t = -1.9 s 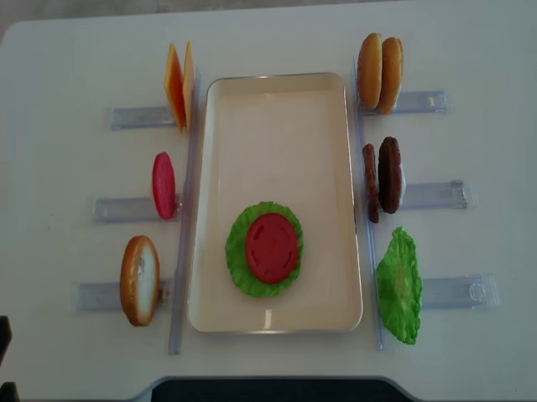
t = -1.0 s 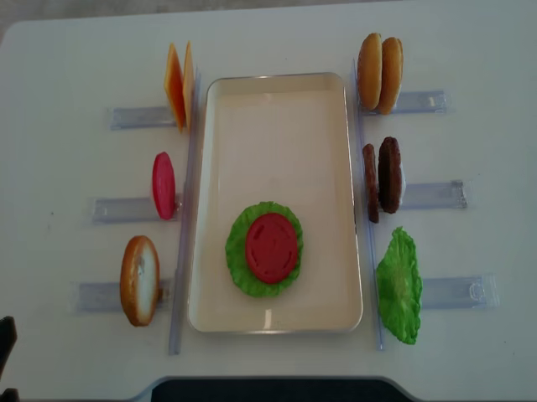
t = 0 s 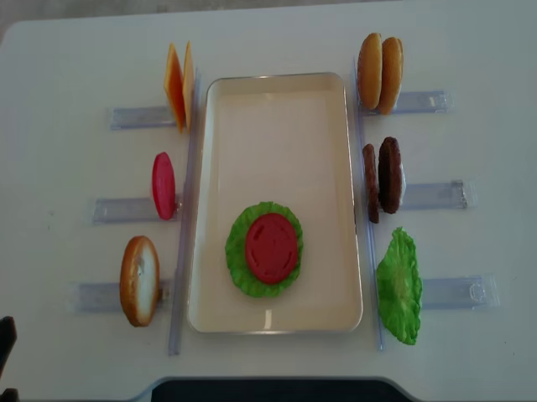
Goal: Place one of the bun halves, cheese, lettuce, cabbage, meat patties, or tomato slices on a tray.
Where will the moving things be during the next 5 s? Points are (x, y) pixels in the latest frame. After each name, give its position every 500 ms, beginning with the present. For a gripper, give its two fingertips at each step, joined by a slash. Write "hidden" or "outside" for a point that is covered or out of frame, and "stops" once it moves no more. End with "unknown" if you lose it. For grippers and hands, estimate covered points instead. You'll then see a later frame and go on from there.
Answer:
right gripper: outside outside outside (458, 163)/(508, 156) (452, 158)/(500, 153) (411, 161)/(455, 160) (374, 166)/(414, 165) (365, 159)/(403, 158) (363, 159)/(400, 157) (358, 165)/(395, 162) (356, 166)/(393, 162)

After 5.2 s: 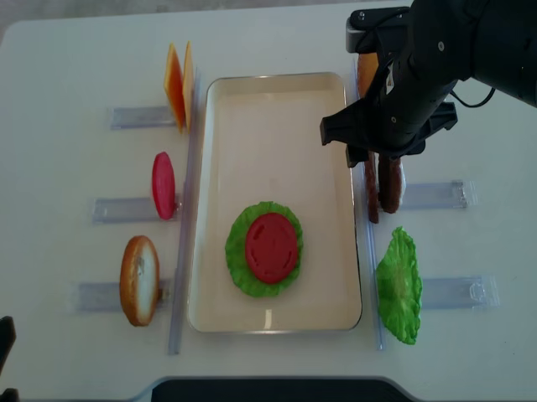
brown meat patty: (371, 183) (371, 183) (371, 183) (371, 183) (371, 183) (374, 184) (373, 182) (363, 176) (374, 166) (377, 171) (350, 245)
right gripper: (357, 163)/(393, 159) (357, 165)/(393, 160) (359, 170)/(394, 165) (358, 176)/(392, 169) (357, 182)/(388, 175) (365, 181)/(383, 177) (367, 177)/(375, 176) (360, 171)/(368, 170) (373, 158)/(382, 158) (376, 162)/(385, 163) (349, 238)/(358, 240)

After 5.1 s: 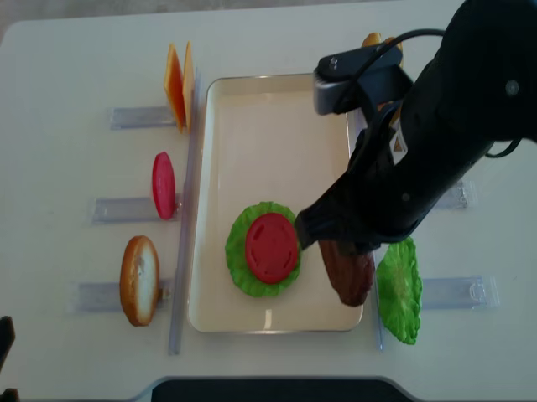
brown meat patty: (346, 256) (291, 316) (233, 338) (195, 350) (198, 311) (209, 272) (212, 260) (234, 251) (256, 242) (264, 244) (265, 244)
right gripper: (345, 250)/(354, 252) (290, 314)/(298, 319) (233, 335)/(236, 340) (197, 342)/(195, 347) (206, 300)/(201, 300) (220, 263)/(215, 260) (224, 251)/(219, 248) (243, 243)/(239, 239) (263, 235)/(259, 231) (270, 237)/(266, 233) (270, 237)/(263, 232)

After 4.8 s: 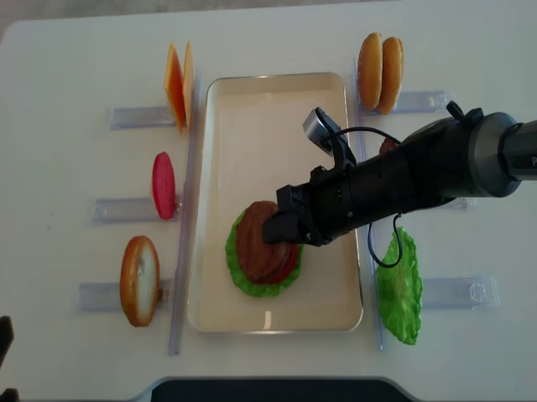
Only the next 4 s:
right gripper: (268, 236)/(265, 232) (276, 239)/(261, 230) (337, 218)/(339, 209) (399, 197)/(417, 188) (460, 177)/(496, 168) outside outside outside outside

